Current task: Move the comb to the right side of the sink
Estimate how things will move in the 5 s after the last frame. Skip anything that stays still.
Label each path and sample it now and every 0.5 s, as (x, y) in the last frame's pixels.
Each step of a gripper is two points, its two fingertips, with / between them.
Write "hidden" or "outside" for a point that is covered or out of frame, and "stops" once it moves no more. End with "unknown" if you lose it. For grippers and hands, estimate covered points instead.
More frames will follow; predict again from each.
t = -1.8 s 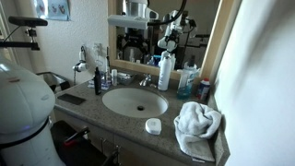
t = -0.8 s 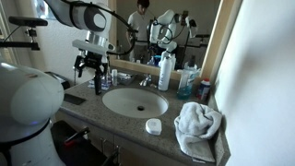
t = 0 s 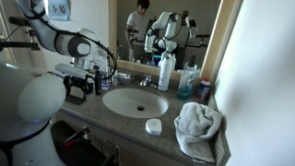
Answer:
gripper: (84, 100)/(69, 95) (84, 105)/(71, 100) (84, 106)/(76, 103) (81, 105)/(81, 105) (89, 103)/(88, 103) (96, 99)/(89, 97) (97, 92)/(83, 86) (89, 98)/(73, 91) (91, 100)/(74, 96) stops

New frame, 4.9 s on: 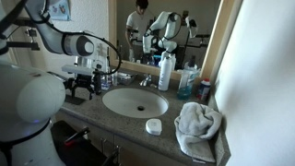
black comb: (71, 99) (71, 99) (71, 99) (71, 99) (71, 99) (71, 99) (71, 99) (71, 99) (73, 99) (76, 99) (80, 101)
gripper: (90, 99)/(74, 97) (92, 99)/(76, 97) (94, 96)/(80, 94) (94, 94)/(80, 93) (96, 93)/(81, 91) (95, 93)/(81, 92) (94, 95)/(80, 93) (94, 98)/(79, 96) (94, 100)/(80, 98) (98, 100)/(84, 98) (100, 101)/(87, 100)

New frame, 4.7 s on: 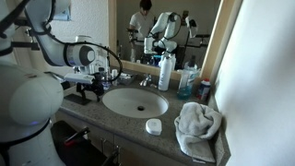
black comb: (77, 100) (83, 102) (88, 104) (94, 106) (96, 106) (99, 106) (106, 101) (115, 94) (129, 86) (145, 82) (163, 83)
gripper: (99, 100)/(85, 99) (104, 102)/(89, 100) (113, 104)/(98, 103) (111, 108)/(101, 108) (106, 110)/(104, 109) (108, 108)/(108, 108) (112, 100)/(112, 100) (121, 89)/(121, 89) (132, 78)/(132, 78) (151, 78)/(151, 78) (168, 81)/(168, 81)

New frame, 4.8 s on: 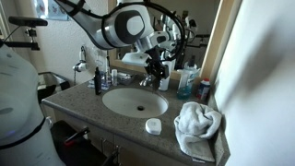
black comb: (156, 83) (173, 83) (174, 83) (178, 83) (184, 84) (201, 88) (203, 92) (204, 97) (206, 101) stops
gripper: (161, 81)/(161, 81) (178, 79)/(178, 79) (179, 79)/(179, 79) (181, 80)/(181, 80) (189, 80)/(189, 80) (206, 82)/(206, 82) (213, 89)/(213, 89) (214, 93)/(214, 93) (217, 95)/(209, 95) (218, 95)/(203, 95) (220, 87)/(204, 87)

